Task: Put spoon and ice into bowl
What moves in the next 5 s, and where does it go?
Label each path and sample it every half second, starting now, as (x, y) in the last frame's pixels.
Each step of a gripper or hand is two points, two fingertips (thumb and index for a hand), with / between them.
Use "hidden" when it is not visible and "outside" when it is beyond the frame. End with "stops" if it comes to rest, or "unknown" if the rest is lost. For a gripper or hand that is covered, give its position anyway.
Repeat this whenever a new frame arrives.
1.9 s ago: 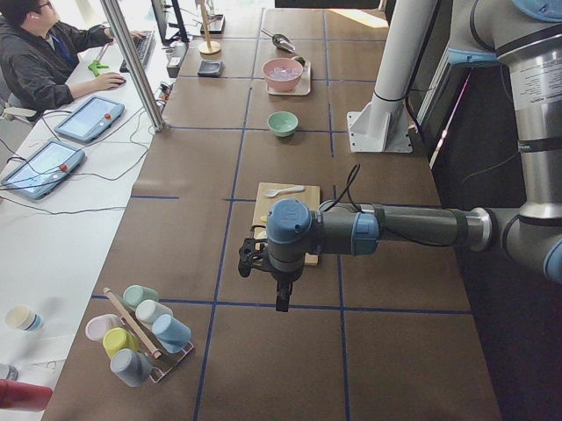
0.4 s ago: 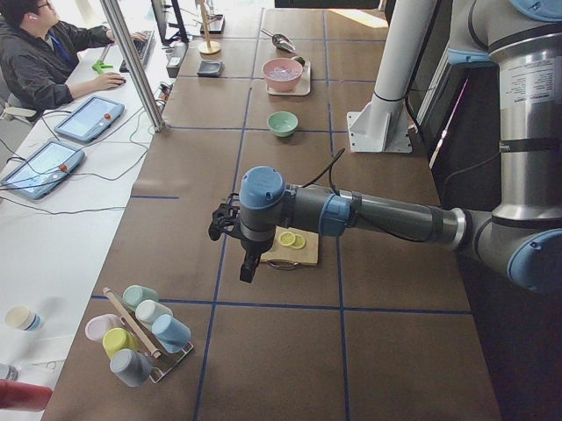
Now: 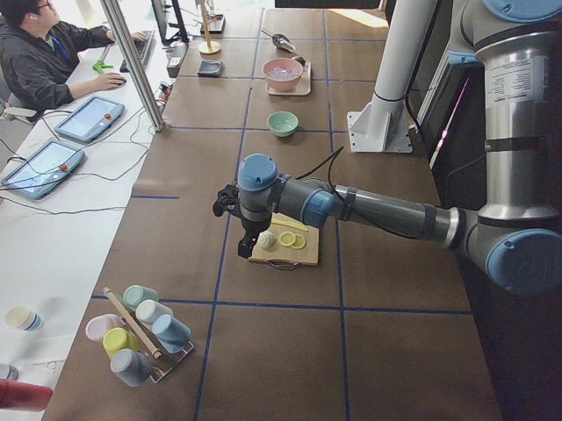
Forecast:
white spoon: hidden hidden (284, 190) (284, 190) (284, 191) (284, 191) (284, 191) (283, 186) (280, 171) (282, 148) (285, 125)
robot's left gripper: (249, 252)/(262, 227) (266, 218)/(271, 196) (284, 201)/(283, 182) (287, 196)/(286, 179) (286, 199)/(286, 182) (289, 199)/(289, 186) (289, 196)/(289, 190) (289, 193)/(289, 189) (286, 176)/(287, 173) (284, 151)/(286, 149) (287, 130)/(289, 127)

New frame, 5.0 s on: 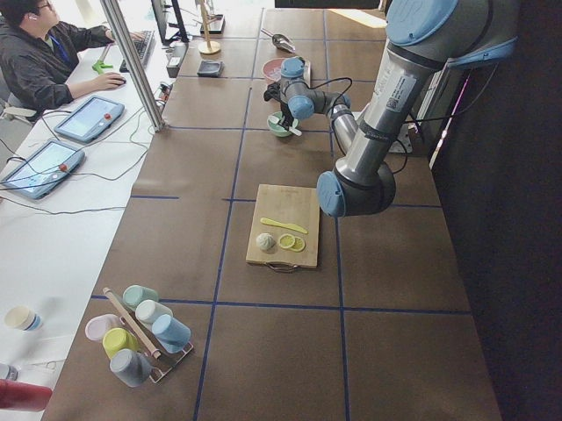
robot's left gripper: (287, 130)/(289, 127) (291, 124)/(293, 121) (291, 127)/(300, 116) (277, 138)/(287, 125) (250, 170)/(261, 153) (236, 220)/(247, 198) (248, 270)/(256, 242) (263, 293)/(271, 262) (269, 298)/(276, 266) stops
robot's right gripper: (293, 1)/outside (293, 1)/outside (293, 1)/outside (287, 1)/outside (281, 2)/outside (274, 6)/outside (267, 14)/(266, 7) (264, 24)/(263, 18) (272, 47)/(272, 38) (277, 64)/(281, 54) (279, 72)/(285, 64)

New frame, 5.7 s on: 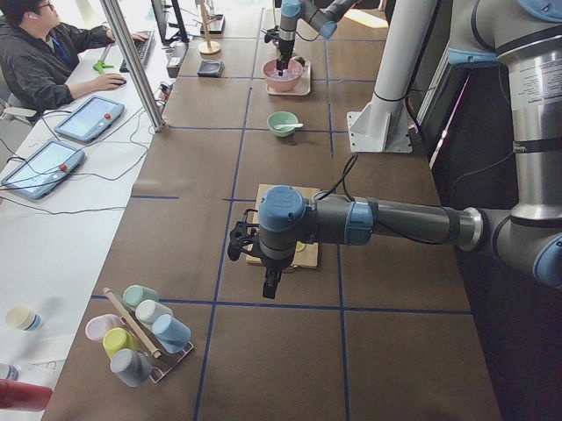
clear ice cube: (284, 75) (284, 75) (284, 75) (284, 83) (284, 100) (284, 117) (284, 125) (284, 128) stops
human hand (person's right) on the left: (118, 76)/(126, 80) (118, 76)/(126, 80) (118, 76)/(126, 80) (118, 76)/(126, 80) (118, 76)/(126, 80) (118, 76)/(126, 80) (118, 76)/(126, 80) (109, 73)/(117, 77) (85, 62)/(91, 67) (60, 52)/(65, 58) (41, 52)/(45, 57)
human hand (person's left) on the right: (137, 39)/(146, 39) (136, 39)/(145, 38) (136, 39)/(145, 37) (135, 39)/(145, 37) (136, 39)/(146, 38) (136, 39)/(146, 38) (137, 39)/(147, 39) (135, 35)/(144, 35) (129, 25)/(137, 23) (124, 16)/(129, 11) (65, 59)/(67, 65)
robot's left gripper: (273, 290)/(281, 258) (275, 289)/(282, 258) (276, 289)/(283, 257) (277, 290)/(284, 258) (279, 291)/(286, 259) (279, 291)/(286, 259) (281, 292)/(288, 260) (283, 294)/(289, 262) (294, 304)/(298, 271) stops
robot's right gripper: (281, 75)/(286, 69) (283, 74)/(285, 71) (284, 74)/(285, 71) (286, 85)/(285, 82) (283, 104)/(283, 101) (282, 118)/(282, 114) (284, 124)/(284, 119) (280, 123)/(282, 110) (255, 97)/(258, 86) (237, 54)/(237, 44) (252, 24)/(247, 15)

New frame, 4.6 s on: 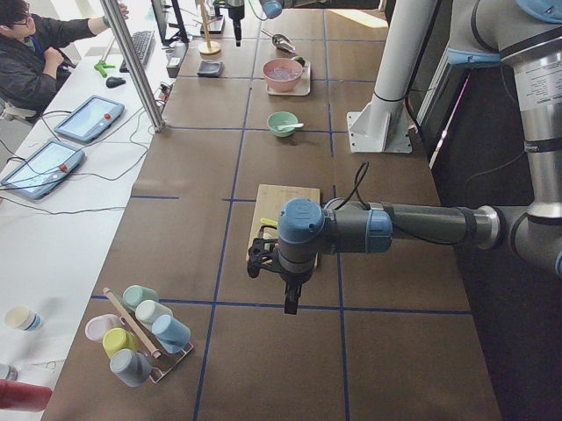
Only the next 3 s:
human hand (person's right) on the left: (56, 50)/(61, 56) (38, 52)/(42, 58) (37, 60)/(42, 65) (38, 68)/(44, 73) (39, 75)/(46, 80) stops
human hand (person's left) on the right: (123, 14)/(128, 10) (54, 68)/(55, 75) (43, 75)/(42, 85) (40, 75)/(37, 88) (37, 76)/(32, 90) stops
robot's right gripper: (238, 49)/(237, 39) (255, 21)/(250, 12) (278, 6)/outside (290, 4)/outside stops

